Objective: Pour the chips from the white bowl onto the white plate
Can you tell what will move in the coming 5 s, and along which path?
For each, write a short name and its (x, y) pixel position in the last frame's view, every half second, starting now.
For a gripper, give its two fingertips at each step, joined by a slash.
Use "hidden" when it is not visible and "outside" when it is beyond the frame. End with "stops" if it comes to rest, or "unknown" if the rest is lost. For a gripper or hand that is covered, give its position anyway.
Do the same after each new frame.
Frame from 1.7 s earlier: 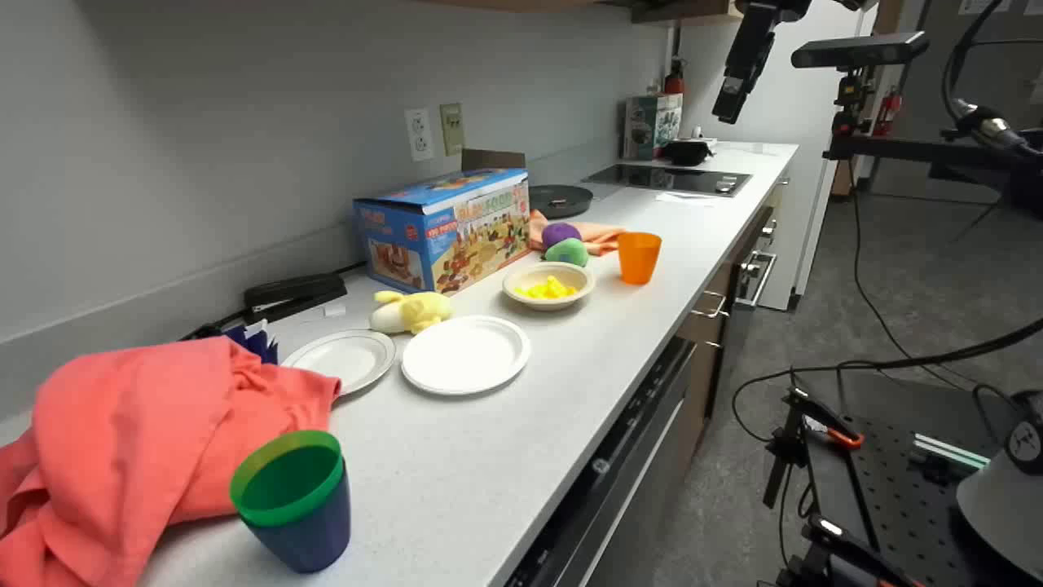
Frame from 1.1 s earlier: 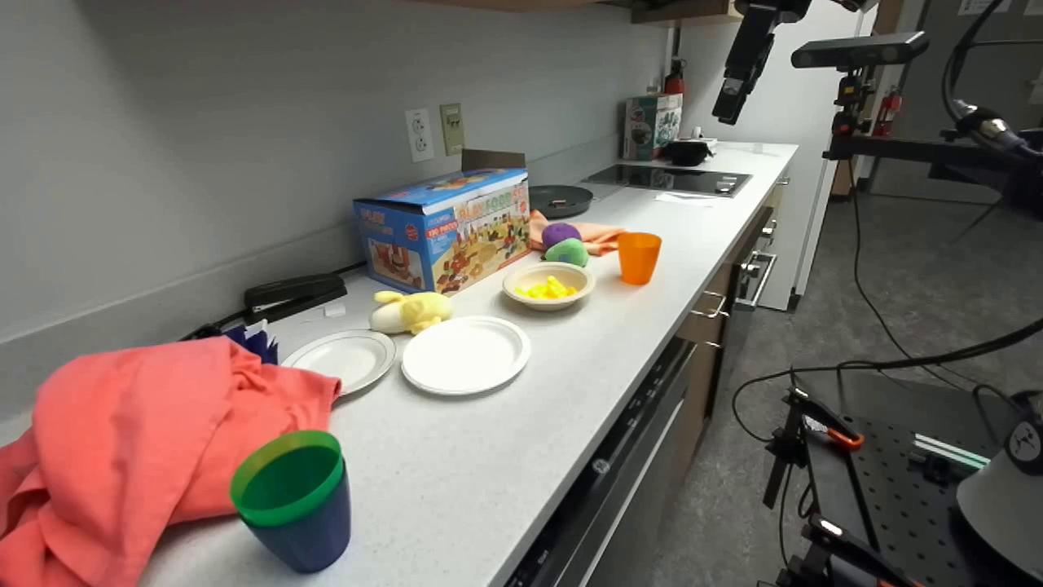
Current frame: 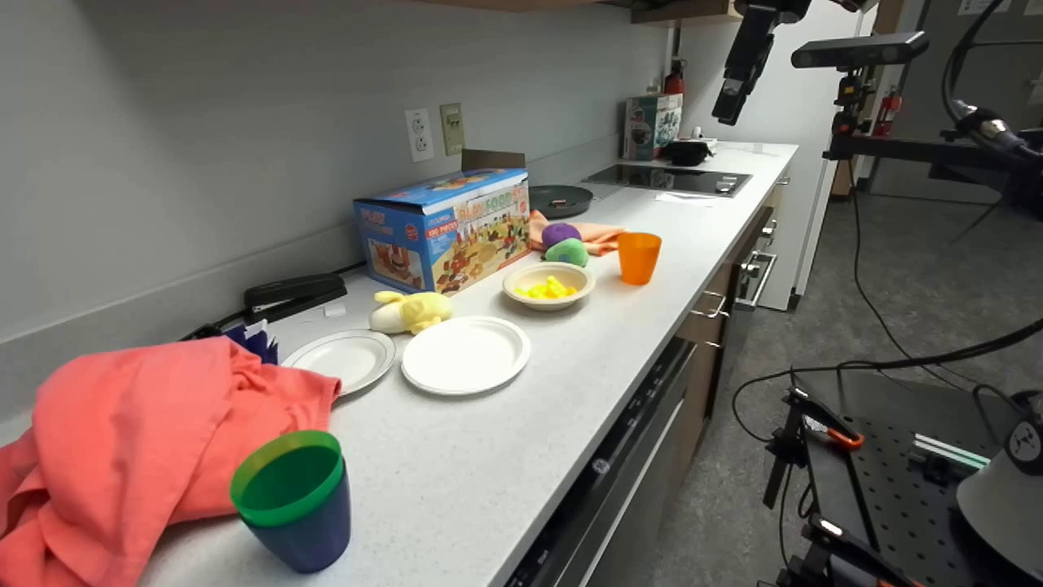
gripper: (725, 123)/(720, 118) (693, 126)/(683, 125) (629, 149)/(611, 156) (611, 157)/(591, 165) (607, 170)/(585, 181) (586, 200)/(560, 214) (574, 225)/(544, 234) (574, 247)/(542, 254) (573, 253)/(541, 258) (568, 264)/(533, 265) (558, 272)/(532, 273)

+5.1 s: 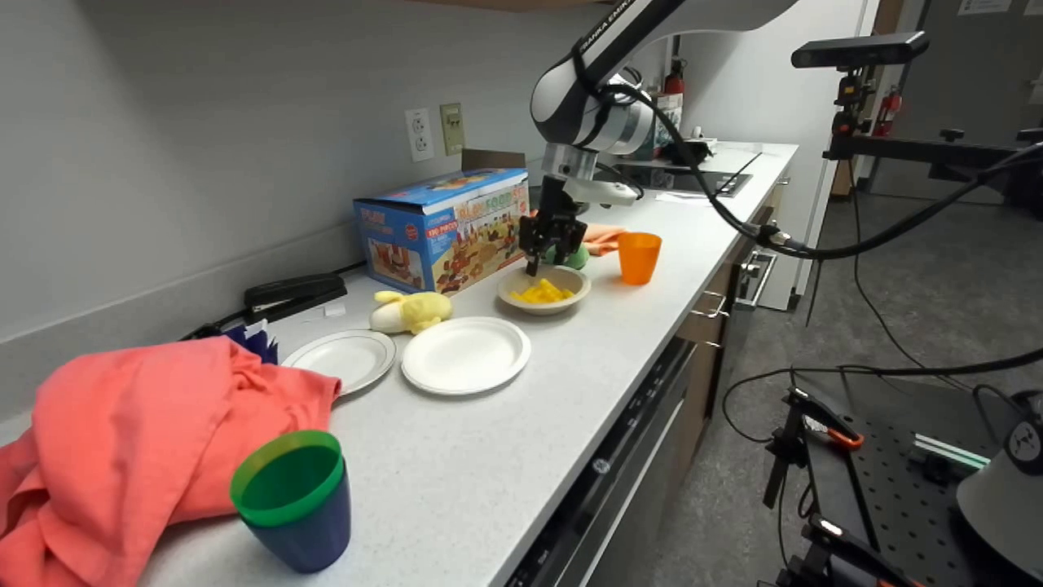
white bowl: (544, 289) (512, 283) (511, 277) (509, 269) (495, 241) (480, 242) (467, 244) (471, 254) (476, 263) stops
yellow chips: (543, 293) (508, 288) (508, 283) (507, 277) (492, 249) (476, 252) (464, 256) (469, 265) (474, 275) stops
gripper: (556, 273)/(531, 273) (543, 273)/(537, 274) (536, 263)/(534, 263) (534, 253)/(532, 253) (517, 226)/(515, 226) (496, 220)/(495, 219) (489, 228)/(487, 228) (499, 242)/(497, 242) (499, 244)/(498, 244) (499, 237)/(497, 237) (499, 235)/(498, 235)

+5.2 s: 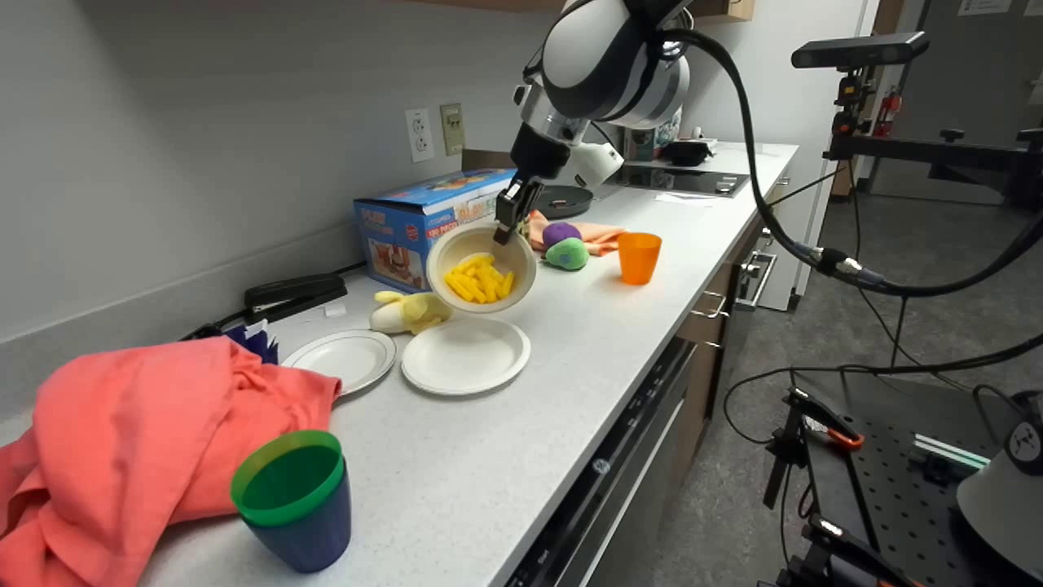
white bowl: (481, 267) (477, 279) (447, 277) (424, 270) (428, 273) (441, 277) (449, 276) (450, 277) (449, 278) (447, 265) (449, 259)
yellow chips: (479, 280) (475, 295) (443, 295) (423, 292) (436, 313) (456, 335) (461, 336) (464, 338) (466, 342) stops
gripper: (501, 239)/(500, 240) (493, 245)/(492, 247) (462, 239)/(462, 241) (439, 226)/(439, 229) (445, 230)/(444, 232) (451, 236)/(450, 238) (454, 230)/(454, 233) (465, 234)/(465, 236) (453, 236)/(453, 238) (451, 218)/(451, 221) (452, 208)/(453, 211)

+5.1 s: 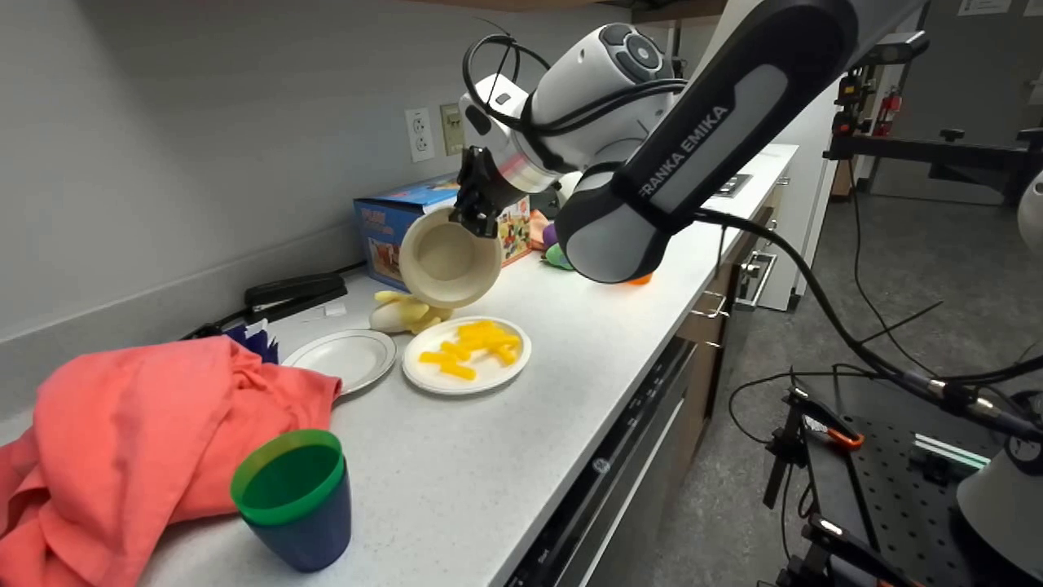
white bowl: (450, 258) (454, 278) (464, 219) (490, 176) (533, 205) (549, 201) (541, 209) (543, 226) (552, 240) (561, 253) (552, 277)
gripper: (453, 212)/(453, 215) (461, 237)/(461, 240) (479, 172)/(478, 174) (503, 136)/(502, 138) (544, 173)/(543, 174) (574, 171)/(572, 172) (559, 187)/(557, 188) (569, 207)/(567, 207) (570, 216)/(568, 217) (584, 230)/(583, 230) (572, 240)/(566, 242)

